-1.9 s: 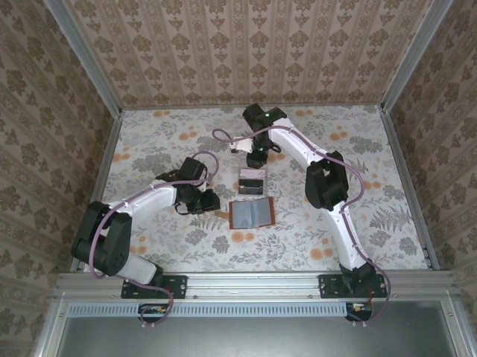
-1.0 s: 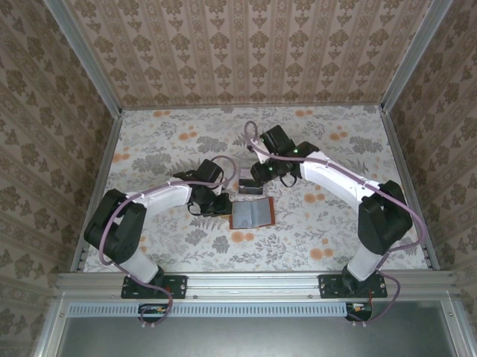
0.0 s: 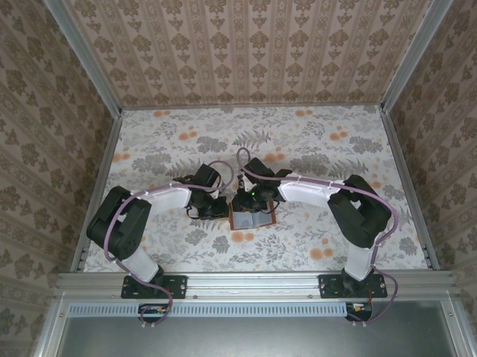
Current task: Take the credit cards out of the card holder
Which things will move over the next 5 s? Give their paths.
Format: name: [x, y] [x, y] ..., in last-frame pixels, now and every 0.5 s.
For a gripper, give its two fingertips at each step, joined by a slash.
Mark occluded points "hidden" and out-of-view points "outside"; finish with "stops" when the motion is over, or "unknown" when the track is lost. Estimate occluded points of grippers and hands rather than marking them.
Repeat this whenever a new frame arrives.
robot's left gripper: [224, 216]/[227, 216] [224, 217]/[227, 216] [225, 217]/[227, 217] [225, 217]/[227, 217] [224, 217]/[227, 216] [227, 211]/[230, 211] [231, 210]/[233, 209] [233, 208]/[235, 208] [237, 211]/[238, 211] [238, 216]/[240, 215] [238, 216]/[239, 215]
robot's right gripper: [234, 210]/[239, 210] [232, 215]/[240, 216] [246, 214]/[258, 213] [258, 214]/[271, 211] [265, 218]/[278, 215] [265, 219]/[277, 217] [265, 216]/[277, 214] [261, 211]/[271, 209] [248, 211]/[254, 211] [246, 214]/[251, 215] [247, 216]/[253, 216]

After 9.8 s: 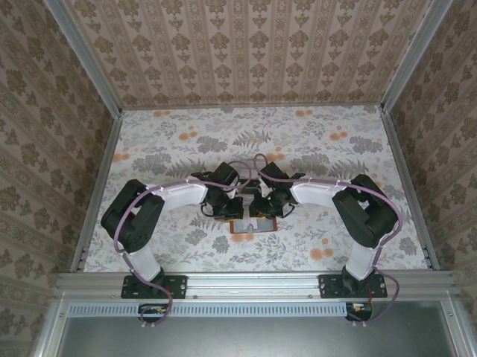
robot's left gripper: [240, 219]/[241, 218] [239, 218]/[240, 218] [239, 218]/[240, 218] [239, 218]/[240, 218] [238, 218]/[240, 218] [237, 207]/[239, 206] [222, 206]/[225, 205] [217, 208]/[220, 207] [211, 205]/[214, 204] stops
robot's right gripper: [251, 216]/[256, 217] [252, 213]/[253, 213] [262, 211]/[263, 211] [259, 211]/[262, 212] [258, 212]/[259, 213] [263, 202]/[263, 202] [263, 184]/[263, 183] [255, 169]/[255, 169] [252, 159]/[252, 158] [255, 164]/[255, 163] [255, 161]/[255, 156]

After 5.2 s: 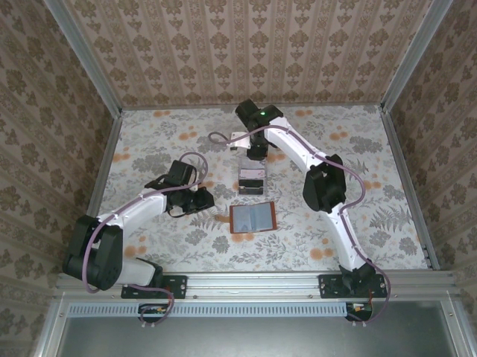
robot's left gripper: [210, 205]/[213, 204] [210, 205]/[213, 204] [212, 206]/[215, 205] [216, 205]/[219, 204] [217, 206]/[220, 205] [218, 206]/[221, 205] [218, 206]/[221, 205] [219, 207]/[222, 206] [226, 210]/[228, 209] [229, 219]/[231, 218] [229, 219]/[230, 219]
robot's right gripper: [256, 156]/[257, 150] [256, 157]/[257, 150] [256, 159]/[257, 153] [254, 159]/[255, 152] [252, 155]/[253, 148] [253, 160]/[254, 153] [251, 156]/[252, 149] [252, 159]/[253, 153] [252, 159]/[254, 152] [255, 166]/[259, 164] [249, 194]/[253, 193]

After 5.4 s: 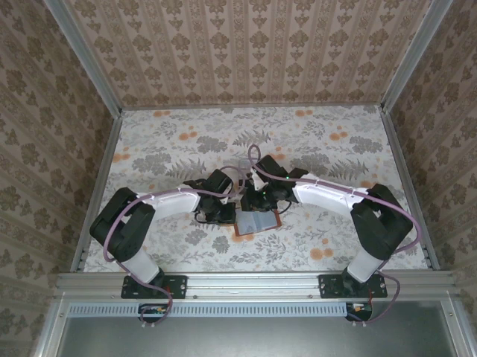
robot's left gripper: [231, 222]/[233, 222] [233, 222]/[234, 222] [232, 222]/[233, 222] [231, 222]/[232, 222] [229, 223]/[230, 223] [229, 222]/[230, 221] [231, 217]/[232, 217] [241, 216]/[242, 216] [239, 221]/[240, 221] stops
robot's right gripper: [242, 209]/[248, 209] [238, 220]/[241, 220] [240, 220]/[247, 220] [252, 218]/[263, 216] [261, 217]/[274, 213] [265, 220]/[277, 216] [248, 215]/[256, 214] [247, 216]/[251, 216] [247, 218]/[251, 218] [248, 218]/[252, 218] [251, 218]/[255, 218]

